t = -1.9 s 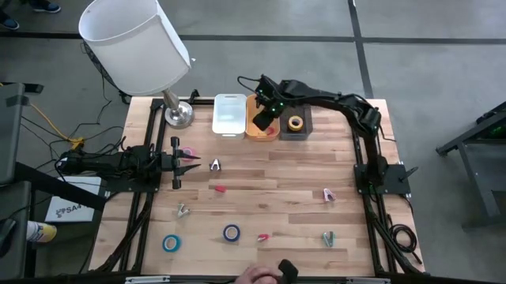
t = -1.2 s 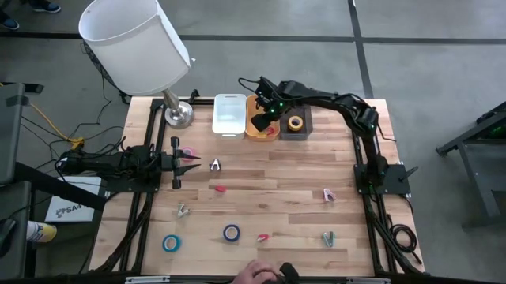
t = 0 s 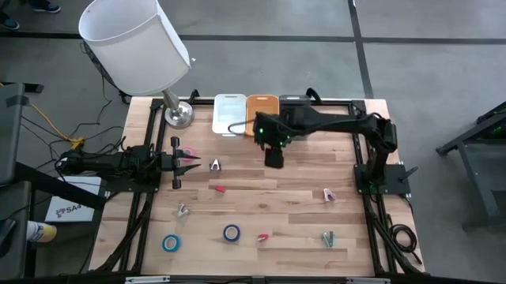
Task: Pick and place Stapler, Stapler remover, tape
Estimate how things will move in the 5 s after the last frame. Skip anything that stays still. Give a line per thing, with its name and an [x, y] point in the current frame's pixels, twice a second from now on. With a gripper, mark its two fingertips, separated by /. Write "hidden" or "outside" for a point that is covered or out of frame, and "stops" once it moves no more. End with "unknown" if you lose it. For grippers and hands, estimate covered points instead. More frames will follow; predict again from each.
robot's right gripper: [268, 154]/[269, 144] [274, 190]/[274, 180] [273, 225]/[269, 216] [266, 237]/[261, 227] [264, 244]/[260, 234] [264, 240]/[261, 234] [261, 229]/[260, 226] [263, 181]/[262, 177] [264, 139]/[264, 136] [269, 117]/[270, 115] [263, 122]/[267, 119]

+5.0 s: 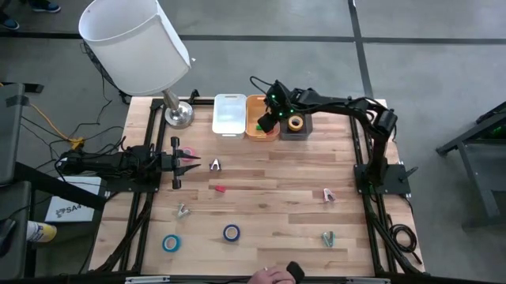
robot's right gripper: [263, 122]/[267, 119] [261, 124]/[268, 118] [287, 136]/[297, 129] [311, 164]/[322, 160] [322, 183]/[333, 179] [322, 195]/[334, 191] [322, 201]/[333, 197] [322, 200]/[332, 196] [324, 201]/[332, 199] [325, 201]/[330, 199] [311, 199]/[314, 195]

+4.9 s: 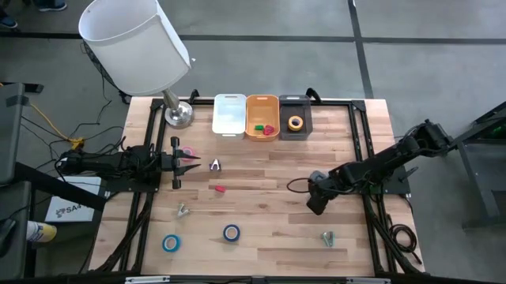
pink staple remover: hidden [297, 183] [280, 154] [277, 133] [261, 133] [233, 135] [228, 136] [225, 138] stops
robot's left gripper: [201, 159]/[201, 164] [201, 159]/[201, 164] [200, 157]/[201, 163] [198, 148]/[199, 153] [196, 145]/[198, 150] [196, 139]/[197, 144] [203, 134]/[207, 143] [216, 132]/[221, 142] [222, 133]/[227, 142] [225, 137]/[226, 141] [224, 137]/[226, 141]
robot's right gripper: [316, 200]/[318, 197] [301, 188]/[301, 184] [285, 154]/[285, 150] [281, 138]/[282, 133] [260, 137]/[261, 133] [232, 138]/[233, 133] [223, 140]/[223, 135] [224, 144]/[223, 139] [225, 147]/[224, 142] stops

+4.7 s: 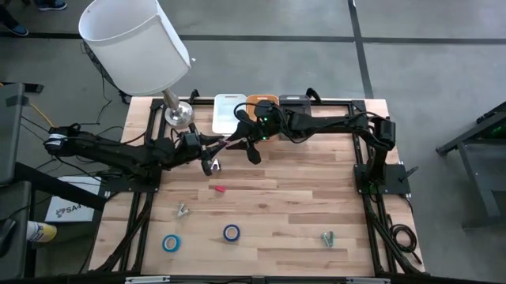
pink staple remover: [226, 142] [226, 141] [226, 140] [222, 136] [221, 129] [224, 121] hidden hidden hidden [227, 121] [227, 121]
robot's left gripper: [225, 137]/[226, 141] [224, 137]/[226, 141] [224, 136]/[226, 140] [221, 132]/[224, 136] [218, 121]/[221, 125] [222, 118]/[224, 121] [231, 120]/[233, 123] [229, 116]/[233, 123] [232, 118]/[237, 126] [227, 129]/[230, 139] [224, 144]/[224, 156]
robot's right gripper: [226, 148]/[225, 143] [226, 148]/[225, 143] [226, 145]/[225, 141] [229, 145]/[228, 137] [253, 138]/[256, 127] [275, 135]/[280, 125] [288, 132]/[294, 122] [308, 136]/[316, 126] [316, 152]/[325, 144] [321, 178]/[331, 173] [322, 198]/[333, 194]

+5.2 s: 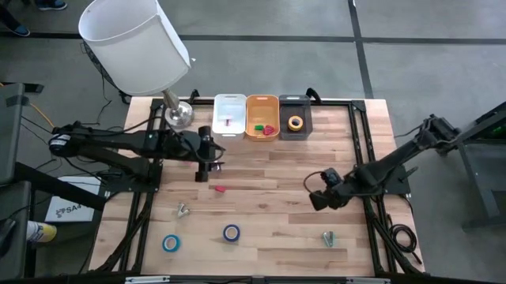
robot's left gripper: [225, 149]/[224, 161] [225, 156]/[224, 168] [226, 159]/[223, 171] [226, 159]/[223, 171] [226, 159]/[223, 171] [226, 159]/[223, 171] [227, 159]/[225, 170] [233, 159]/[230, 171] [235, 145]/[233, 158] [235, 138]/[234, 151] [235, 136]/[234, 150]
robot's right gripper: [314, 201]/[324, 197] [321, 208]/[333, 205] [328, 218]/[343, 216] [324, 241]/[340, 239] [320, 242]/[336, 239] [324, 242]/[332, 241] [321, 233]/[325, 231] [288, 199]/[290, 195] [262, 166]/[263, 162] [248, 148]/[249, 143] [238, 144]/[239, 139]

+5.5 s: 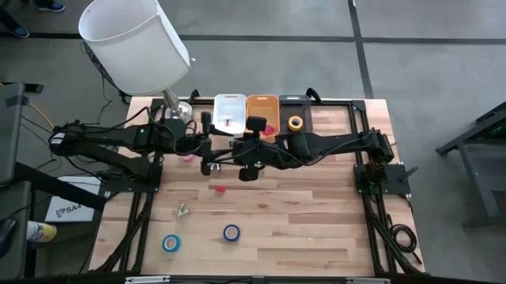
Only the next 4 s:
teal staple remover: [233, 143] [232, 142] [232, 143] [229, 136] [226, 129] hidden hidden hidden [236, 124]
robot's left gripper: [234, 134]/[234, 147] [234, 134]/[234, 147] [234, 138]/[234, 144] [230, 133]/[231, 138] [227, 121]/[228, 125] [228, 118]/[230, 122] [223, 118]/[226, 121] [224, 116]/[230, 122] [223, 114]/[233, 123]
robot's right gripper: [236, 146]/[237, 141] [234, 145]/[235, 140] [234, 145]/[234, 139] [242, 147]/[246, 133] [277, 132]/[286, 119] [297, 120]/[308, 109] [314, 128]/[326, 118] stops

